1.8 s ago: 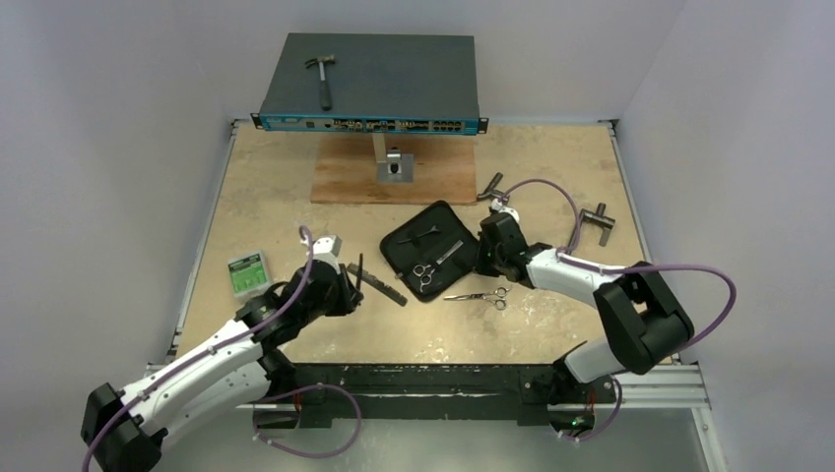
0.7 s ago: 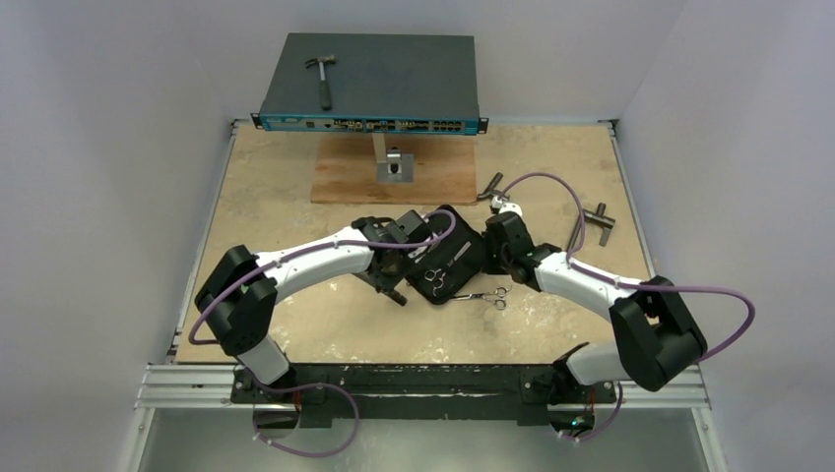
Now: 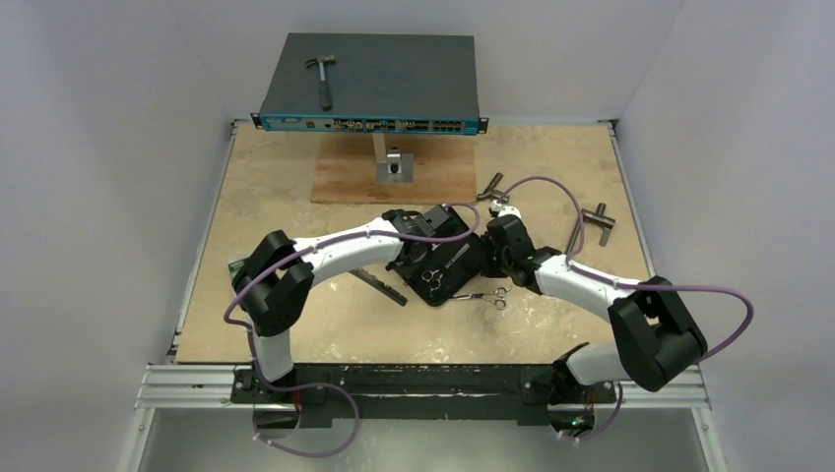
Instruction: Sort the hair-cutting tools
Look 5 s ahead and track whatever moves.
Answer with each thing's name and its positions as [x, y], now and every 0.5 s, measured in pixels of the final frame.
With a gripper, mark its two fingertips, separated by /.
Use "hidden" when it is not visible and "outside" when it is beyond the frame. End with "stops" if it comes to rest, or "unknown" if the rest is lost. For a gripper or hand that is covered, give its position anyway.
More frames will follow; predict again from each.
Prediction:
black zip case: [440, 256] [440, 256] [440, 252] [445, 244] [450, 243] [453, 245] [455, 247] [458, 250] [461, 264] [457, 272] [457, 271]
silver thinning shears: [445, 267] [445, 267] [444, 265] [450, 257] [455, 256] [458, 258] [459, 259] [462, 262] [465, 274] [463, 285] [461, 283]
robot's left gripper: [393, 263]/[395, 266] [388, 265]/[390, 268] [394, 261]/[396, 264] [404, 250]/[407, 253] [414, 240]/[417, 244] [414, 248]/[416, 251] [415, 249]/[418, 252] [419, 252]/[421, 255] [416, 275]/[419, 278] [409, 284]/[412, 287] [415, 279]/[417, 282]
robot's right gripper: [481, 265]/[483, 265] [481, 265]/[483, 265] [479, 265]/[481, 265] [479, 266]/[481, 266] [478, 269]/[481, 269] [493, 250]/[509, 253] [497, 231]/[511, 237] [494, 227]/[501, 229] [483, 235]/[488, 236] [474, 240]/[482, 242] [475, 240]/[481, 241]

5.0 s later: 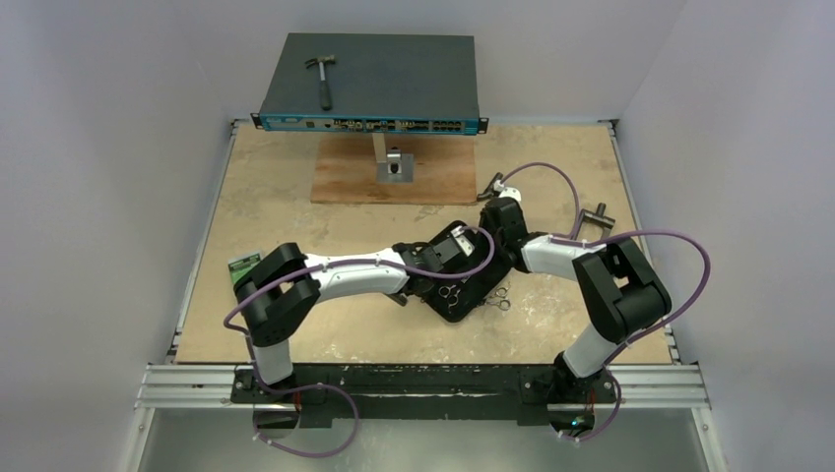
black zip case: [457, 271] [455, 271] [455, 271] [455, 274] [454, 275] [454, 275] [454, 275] [454, 275] [437, 273] [419, 270] [401, 267]
silver thinning shears: [461, 283] [461, 283] [461, 283] [459, 286] [458, 287] [458, 287] [458, 287] [458, 287] [443, 282] [428, 276] [412, 270]
black hair clip: hidden hidden hidden [437, 259] [437, 259] [437, 259] [437, 259] [437, 259] [419, 261] [400, 264] [381, 266]
robot's left gripper: [415, 278]/[418, 281] [424, 271]/[426, 274] [420, 259]/[434, 276] [391, 256]/[414, 270] [359, 275]/[386, 278] [368, 260]/[401, 255] [405, 241]/[432, 244] [417, 254]/[432, 258] [414, 260]/[415, 260] [369, 268]/[371, 268] [362, 272]/[363, 271]
robot's right gripper: [475, 240]/[480, 241] [473, 239]/[478, 240] [469, 239]/[479, 240] [470, 241]/[481, 243] [480, 252]/[493, 255] [491, 263]/[507, 270] [489, 265]/[504, 270] [488, 265]/[503, 269] [487, 263]/[502, 267] [483, 266]/[498, 270] [481, 268]/[497, 271]

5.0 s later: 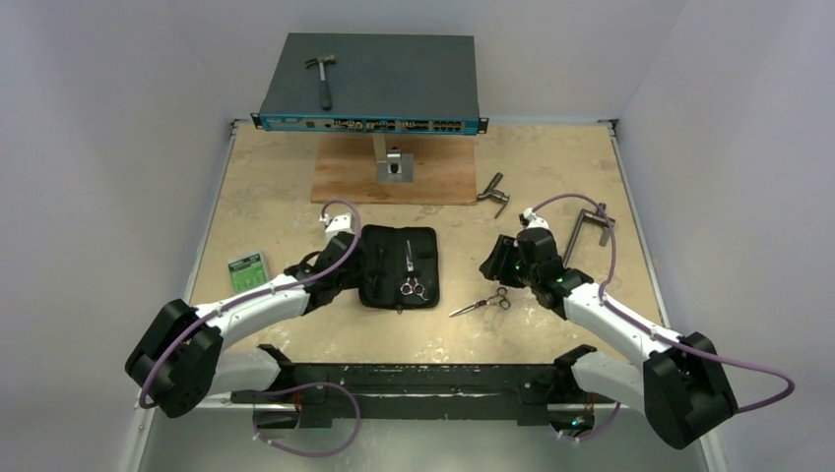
silver pointed scissors: [481, 303] [481, 303] [481, 303] [479, 296] [482, 285] stops
robot's left gripper: [362, 271]/[364, 271] [365, 269]/[366, 269] [365, 271]/[366, 271] [366, 270]/[367, 270] [364, 273]/[365, 273] [364, 274]/[365, 274] [365, 279]/[366, 279] [366, 280]/[367, 280] [364, 281]/[366, 281] [350, 283]/[372, 281] [344, 287]/[366, 283]
robot's right gripper: [481, 267]/[497, 271] [477, 288]/[494, 292] [478, 301]/[494, 308] [470, 293]/[486, 300] [472, 282]/[489, 288] [481, 266]/[500, 271] [471, 258]/[490, 260] [468, 262]/[486, 264] [468, 261]/[486, 261] [462, 260]/[480, 259] [437, 241]/[454, 242]

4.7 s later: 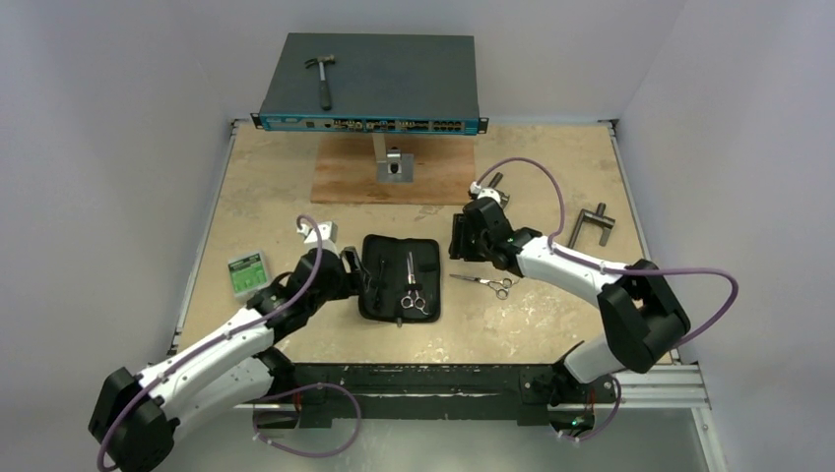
black hair clip: [381, 278] [381, 278] [384, 275] [390, 264] [396, 252] stops
robot's left gripper: [343, 278]/[369, 275] [352, 304]/[373, 302] [359, 302]/[375, 301] [356, 276]/[374, 273] [343, 258]/[373, 251] [325, 283]/[353, 272] [321, 297]/[346, 283] [321, 294]/[343, 279] [323, 297]/[344, 283] [330, 301]/[349, 287] [344, 296]/[363, 284]
robot's right gripper: [451, 250]/[469, 250] [430, 241]/[446, 241] [442, 253]/[448, 253] [453, 272]/[460, 273] [462, 260]/[478, 262] [473, 259]/[502, 280] [471, 269]/[487, 285] [476, 275]/[487, 286] [484, 252]/[486, 253] [477, 267]/[479, 267] [464, 288]/[466, 289]

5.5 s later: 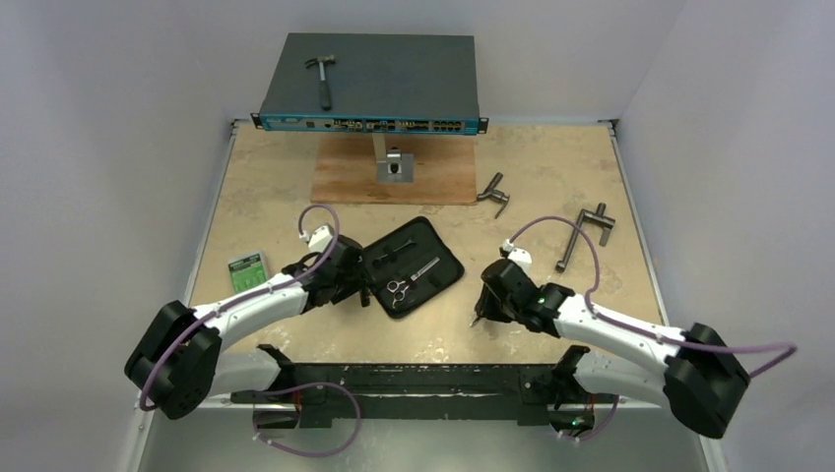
silver pointed scissors: [491, 300] [493, 301] [490, 297] [487, 295] [485, 286] [474, 264] [467, 254] hidden hidden hidden [449, 272]
robot's left gripper: [350, 288]/[369, 276] [343, 283]/[363, 270] [339, 290]/[359, 277] [337, 290]/[356, 277] [336, 292]/[356, 279] [336, 293]/[355, 281] stops
robot's right gripper: [477, 306]/[487, 308] [481, 301]/[504, 311] [480, 298]/[498, 305] [481, 290]/[485, 291] [485, 282]/[489, 283] [473, 259]/[476, 261] [469, 250]/[472, 253] [470, 248]/[473, 250] [465, 247]/[468, 249] [465, 255]/[468, 258] [458, 259]/[461, 261]

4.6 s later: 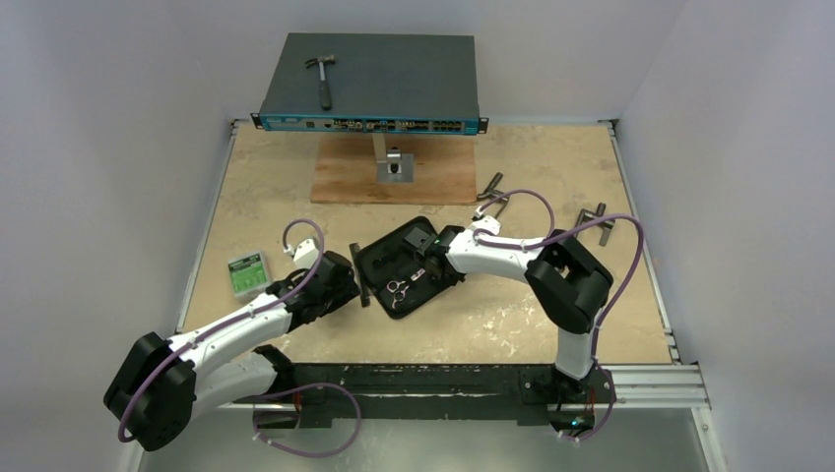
silver pointed scissors: hidden [449, 272] [446, 277] [445, 281] [446, 279] [446, 279] [446, 279] [441, 282] [433, 286] [430, 292] [430, 299]
robot's left gripper: [335, 299]/[355, 287] [339, 298]/[358, 287] [344, 301]/[363, 290] [345, 301]/[363, 290] [344, 300]/[363, 290] [348, 303]/[367, 294] [354, 300]/[373, 292] [357, 297]/[375, 290] [359, 296]/[377, 288] [359, 295]/[377, 287] [362, 290]/[380, 284]
robot's right gripper: [463, 256]/[466, 259] [456, 259]/[459, 262] [445, 269]/[448, 272] [438, 268]/[455, 281] [451, 251]/[471, 264] [458, 249]/[473, 255] [457, 257]/[472, 261] [460, 267]/[467, 269] [460, 274]/[461, 274] [447, 286]/[448, 286] [444, 299]/[446, 299]

